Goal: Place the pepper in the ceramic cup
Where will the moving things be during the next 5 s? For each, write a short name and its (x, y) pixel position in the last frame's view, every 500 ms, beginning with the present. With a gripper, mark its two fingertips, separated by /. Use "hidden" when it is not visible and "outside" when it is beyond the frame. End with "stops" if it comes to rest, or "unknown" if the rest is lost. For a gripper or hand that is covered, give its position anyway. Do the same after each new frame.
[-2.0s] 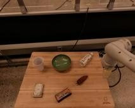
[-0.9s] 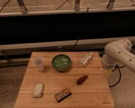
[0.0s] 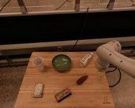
robot's right gripper: (99, 80)/(94, 65) (96, 82)/(90, 68) (93, 84)/(85, 70) (92, 85)/(83, 73) (91, 87)/(82, 75) (92, 87)/(82, 76) (92, 88)/(81, 77) (92, 88)/(81, 78) (91, 88)/(80, 78) (91, 89)/(80, 79) (91, 90)/(80, 79)

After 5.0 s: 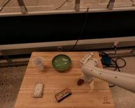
dark red pepper: (82, 80) (82, 81) (83, 81) (83, 81) (84, 82) (85, 83) (87, 82) (87, 78) (86, 75) (82, 73) (78, 71)
robot's right gripper: (91, 90)/(80, 79) (90, 90)/(79, 80) (90, 91)/(79, 80) (89, 91)/(79, 81) (88, 91)/(80, 82) (85, 88)/(82, 84) (85, 85)/(84, 84) (86, 82)/(85, 81) (84, 79)/(83, 78) (81, 76)/(80, 76) (75, 74)/(75, 74)

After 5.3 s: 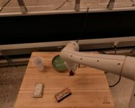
dark red pepper: (75, 70) (70, 66) (65, 63) (59, 61) (54, 60) (50, 60) (46, 60) (44, 60) (43, 59) (41, 58) (39, 58)
robot's right gripper: (72, 73)/(71, 73) (67, 71)/(66, 70) (62, 67)/(61, 67) (57, 65)/(56, 65) (53, 64)/(52, 64) (49, 63)/(48, 63) (45, 64)/(44, 64) (44, 64)/(43, 64) (42, 64)/(41, 64) (41, 62)/(40, 62) (39, 62)/(38, 62)

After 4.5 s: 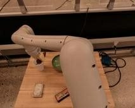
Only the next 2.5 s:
dark red pepper: (41, 58) (39, 58) (41, 58) (40, 59) (39, 59) (39, 60)
robot's right gripper: (41, 62)/(40, 62) (39, 62)/(38, 62) (41, 62)/(40, 62) (44, 62)/(37, 61) (47, 62)/(34, 61) (47, 62)/(34, 61)

